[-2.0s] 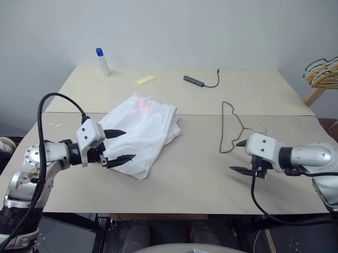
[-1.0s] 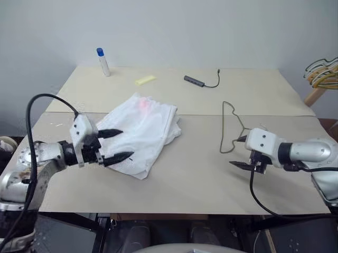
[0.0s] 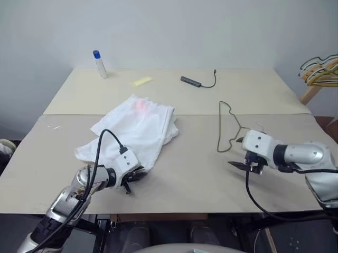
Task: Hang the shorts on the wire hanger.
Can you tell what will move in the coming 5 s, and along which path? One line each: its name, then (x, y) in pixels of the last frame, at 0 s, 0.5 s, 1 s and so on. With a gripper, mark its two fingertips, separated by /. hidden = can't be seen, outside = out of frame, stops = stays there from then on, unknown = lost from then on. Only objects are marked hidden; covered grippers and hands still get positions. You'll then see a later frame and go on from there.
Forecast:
white shorts: (132, 136) (134, 129) (132, 142) (130, 144) (130, 144) (132, 142) (143, 148) (145, 159) (143, 156) (149, 115) (149, 70)
green wire hanger: (232, 127) (231, 126) (233, 128) (232, 127) (232, 127) (234, 127) (231, 127) (232, 127) (234, 128) (235, 128) (225, 123)
left gripper: (144, 168)/(148, 173) (132, 139)/(139, 142) (106, 183)/(113, 191) (111, 187)/(117, 195) (112, 188)/(118, 196) (112, 180)/(117, 187) (106, 181)/(111, 188) (95, 192)/(99, 199) (88, 173)/(91, 179) (103, 80)/(106, 84) (77, 38)/(83, 45)
right gripper: (236, 141)/(228, 162) (227, 129)/(218, 150) (198, 115)/(193, 137) (166, 105)/(168, 128) (157, 115)/(160, 126) (170, 115)/(172, 120) (203, 157)/(204, 161) (205, 190)/(204, 194) (195, 179)/(194, 184) (205, 92)/(204, 95) (219, 54)/(217, 59)

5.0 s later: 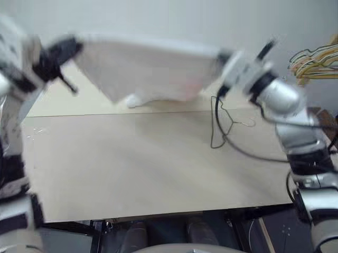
white shorts: (149, 70) (149, 143) (146, 159) (145, 160) (141, 162) stops
green wire hanger: (225, 123) (228, 126) (233, 127) (232, 126) (228, 125) (228, 125) (233, 120) (232, 121) (232, 138) stops
left gripper: (77, 38)/(83, 45) (91, 186)/(92, 195) (92, 204)/(83, 224) (118, 137)/(123, 166) (138, 137)/(142, 167) (139, 136)/(143, 166) (140, 124)/(149, 150) (140, 115)/(154, 134) (142, 121)/(155, 139) (143, 124)/(155, 142) (143, 126)/(156, 143)
right gripper: (219, 54)/(217, 59) (192, 166)/(194, 173) (194, 185)/(198, 199) (218, 133)/(209, 138) (215, 136)/(206, 138) (218, 138)/(214, 141) (224, 132)/(221, 135) (224, 131)/(222, 134) (234, 154)/(229, 162) (229, 148)/(218, 152) (228, 148)/(223, 150)

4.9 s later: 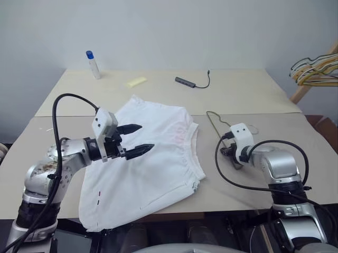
green wire hanger: (232, 138) (232, 133) (199, 70) (175, 75) (172, 77) (165, 77) (158, 76) (158, 78) (161, 82) (163, 85) (194, 103)
left gripper: (143, 126)/(155, 144) (146, 122)/(161, 136) (162, 90)/(166, 89) (171, 86)/(175, 85) (167, 90)/(169, 89) (156, 90)/(158, 90) (145, 90)/(147, 91) (143, 93)/(145, 95) (147, 99)/(151, 103) (152, 106)/(156, 111) (142, 118)/(153, 133)
right gripper: (228, 149)/(222, 151) (229, 143)/(227, 146) (203, 106)/(201, 108) (187, 113)/(185, 115) (186, 114)/(184, 116) (190, 128)/(190, 133) (195, 141)/(196, 150) (191, 148)/(192, 159) (185, 149)/(185, 156) (179, 150)/(178, 153) (198, 152)/(197, 154)

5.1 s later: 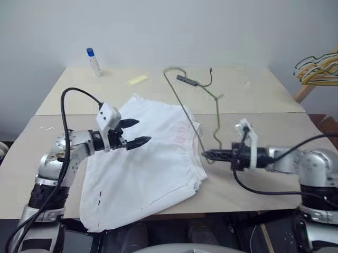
white shorts: (141, 162) (141, 162) (141, 162) (141, 162) (142, 162) (144, 161) (150, 158) (157, 153) (153, 155) (148, 159) (145, 161)
green wire hanger: (202, 108) (238, 154) (229, 157) (231, 159) (226, 156) (214, 145) (213, 133) (217, 124) (198, 121) (179, 124) (167, 125)
left gripper: (139, 121)/(152, 138) (144, 128)/(155, 145) (146, 130)/(157, 147) (146, 131)/(156, 148) (145, 132)/(156, 150) (145, 134)/(156, 151) (148, 133)/(159, 151) (152, 130)/(163, 148) (147, 120)/(153, 139) (143, 113)/(143, 133) (141, 115)/(139, 129)
right gripper: (203, 152)/(202, 154) (243, 191)/(242, 193) (233, 191)/(232, 193) (234, 194)/(233, 196) (231, 190)/(230, 192) (224, 177)/(223, 180) (222, 165)/(221, 167) (224, 159)/(223, 160) (215, 152)/(214, 154) (206, 150)/(205, 152) (201, 148)/(200, 151)

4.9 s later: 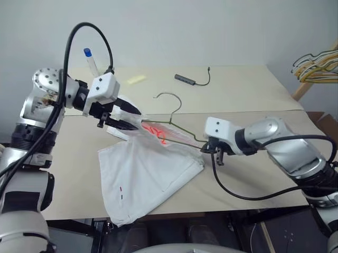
white shorts: (145, 161) (145, 161) (144, 160) (142, 160) (141, 160) (148, 161) (154, 161) (155, 160) (157, 159) stops
green wire hanger: (167, 125) (166, 125) (161, 120) (157, 115) (155, 114) (155, 116) (155, 117) (156, 117) (157, 117) (157, 118) (160, 119)
left gripper: (142, 114)/(138, 129) (140, 118)/(142, 127) (137, 115)/(140, 123) (131, 112)/(136, 119) (128, 111)/(133, 119) (127, 113)/(132, 122) (126, 115)/(131, 123) (128, 115)/(133, 123) (130, 115)/(134, 122) (132, 115)/(136, 122) (133, 115)/(138, 123)
right gripper: (201, 149)/(200, 151) (201, 147)/(200, 150) (207, 135)/(203, 141) (225, 127)/(214, 141) (197, 151)/(188, 160) (203, 144)/(198, 149) (209, 140)/(207, 142) (204, 132)/(202, 137) (200, 123)/(197, 133) (197, 118)/(193, 129) (193, 120)/(187, 132)

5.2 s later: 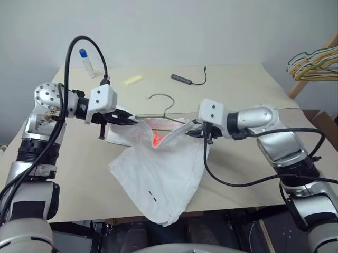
white shorts: (159, 162) (185, 154) (217, 145) (249, 136) (292, 129) (304, 128) (305, 129) (305, 130) (307, 135) (314, 147) (322, 152)
green wire hanger: (161, 120) (199, 119) (247, 117) (295, 116) hidden hidden hidden hidden hidden hidden hidden
left gripper: (134, 115)/(138, 123) (135, 104)/(142, 116) (136, 89)/(146, 107) (137, 74)/(150, 99) (136, 80)/(148, 104) (137, 82)/(149, 107) (139, 83)/(150, 110) (138, 82)/(149, 109) (125, 89)/(139, 113) (111, 111)/(126, 131) (111, 124)/(127, 142)
right gripper: (192, 121)/(185, 133) (220, 126)/(217, 132) (259, 125)/(256, 131) (298, 125)/(296, 130) outside outside outside outside outside (259, 84)/(236, 105) (224, 121)/(208, 141)

